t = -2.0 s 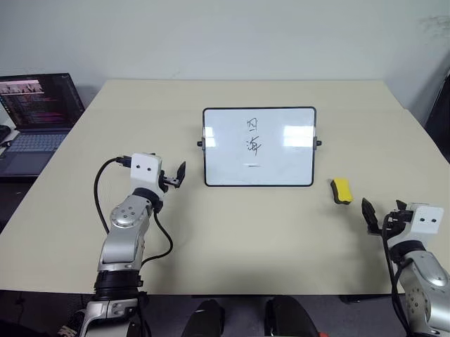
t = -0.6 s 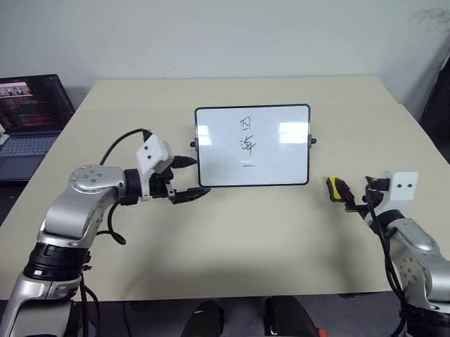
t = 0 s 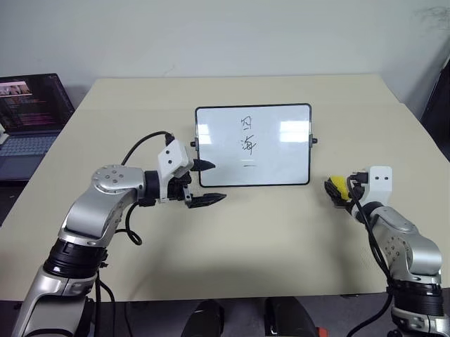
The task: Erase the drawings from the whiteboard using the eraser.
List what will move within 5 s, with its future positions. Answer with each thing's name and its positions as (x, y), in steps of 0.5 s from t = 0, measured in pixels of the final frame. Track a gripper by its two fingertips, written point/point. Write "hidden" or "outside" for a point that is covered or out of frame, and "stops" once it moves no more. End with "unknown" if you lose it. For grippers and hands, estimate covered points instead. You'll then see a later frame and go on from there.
yellow and black eraser: (338, 189) (338, 189) (335, 187) (320, 158) (267, 128) (253, 128) (240, 128) (240, 124) (242, 120) stops
left gripper: (227, 195)/(216, 166) (228, 195)/(217, 166) (226, 197)/(214, 168) (217, 188)/(200, 162) (208, 172)/(188, 149) (205, 169)/(185, 147) (203, 166)/(182, 145) (204, 166)/(183, 145) (205, 167)/(184, 146) stops
right gripper: (325, 181)/(354, 178) (326, 182)/(349, 179) (324, 178)/(344, 177) (308, 151)/(327, 150) (255, 125)/(272, 120) (243, 127)/(259, 121) (231, 129)/(246, 121) (232, 126)/(246, 118) (234, 122)/(249, 114) stops

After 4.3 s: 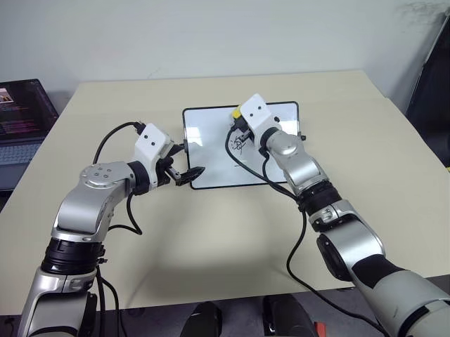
yellow and black eraser: (243, 119) (243, 121) (244, 123) (245, 125) (249, 126) (272, 147) (291, 178) (274, 160) (256, 137) (254, 131) (244, 145)
left gripper: (205, 168)/(184, 147) (206, 169)/(185, 147) (207, 169)/(186, 148) (208, 170)/(187, 149) (208, 171)/(188, 150) (196, 173)/(173, 156) (189, 174)/(165, 159) (195, 176)/(172, 159) (200, 177)/(178, 159) stops
right gripper: (234, 121)/(249, 114) (235, 124)/(249, 115) (236, 126)/(249, 117) (237, 128)/(251, 118) (241, 129)/(255, 119) (259, 145)/(276, 138) (276, 174)/(293, 167) (262, 160)/(277, 150) (247, 139)/(261, 129) (246, 134)/(260, 124) (236, 149)/(249, 138)

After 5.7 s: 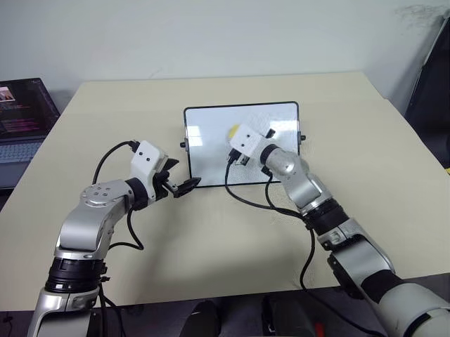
yellow and black eraser: (240, 136) (248, 133) (243, 138) (236, 147) (239, 153) (252, 159) (251, 143) (248, 149) (247, 139) (246, 147) (247, 157)
left gripper: (201, 178)/(180, 161) (201, 179)/(179, 162) (202, 179)/(180, 162) (203, 180)/(181, 163) (206, 182)/(184, 165) (210, 188)/(190, 170) stops
right gripper: (233, 140)/(245, 128) (241, 137)/(254, 126) (236, 142)/(248, 131) (229, 151)/(241, 139) (232, 157)/(244, 145) (245, 163)/(257, 151) (244, 147)/(256, 136) (241, 153)/(254, 142) (239, 144)/(254, 132) (238, 151)/(252, 139) (239, 160)/(252, 149)

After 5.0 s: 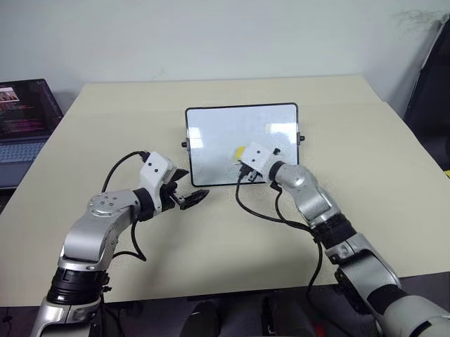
yellow and black eraser: (247, 157) (272, 188) (274, 174) (245, 160) (246, 164) (248, 152) (250, 140) (259, 128) (256, 142) (252, 157) (276, 178)
left gripper: (210, 190)/(189, 172) (193, 190)/(170, 175) (204, 199)/(185, 181) (204, 200)/(186, 181) (204, 201)/(186, 181) (205, 202)/(187, 183) (206, 204)/(188, 184) (206, 204)/(189, 185) (210, 204)/(193, 184) (214, 204)/(197, 183) (231, 209)/(219, 182)
right gripper: (239, 160)/(252, 149) (257, 186)/(272, 177) (264, 175)/(276, 164) (237, 162)/(246, 150) (238, 166)/(248, 156) (240, 155)/(251, 144) (243, 143)/(255, 133) (251, 131)/(265, 121) (247, 144)/(260, 134) (242, 157)/(255, 146) (264, 175)/(278, 168)

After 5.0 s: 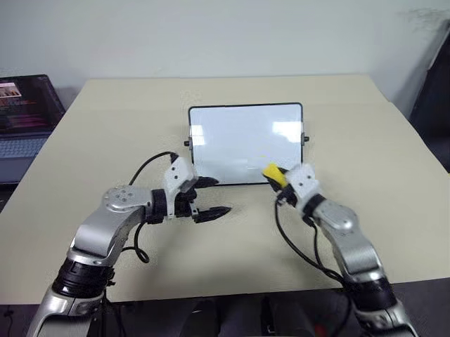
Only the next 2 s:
yellow and black eraser: (276, 178) (333, 194) stops
left gripper: (231, 209)/(219, 182) (268, 207)/(262, 176) (271, 210)/(266, 178) (239, 196)/(219, 175) (192, 204)/(162, 197)
right gripper: (264, 175)/(278, 168) (323, 190)/(341, 187) (324, 185)/(345, 183) (318, 180)/(349, 177) (326, 206)/(357, 203)

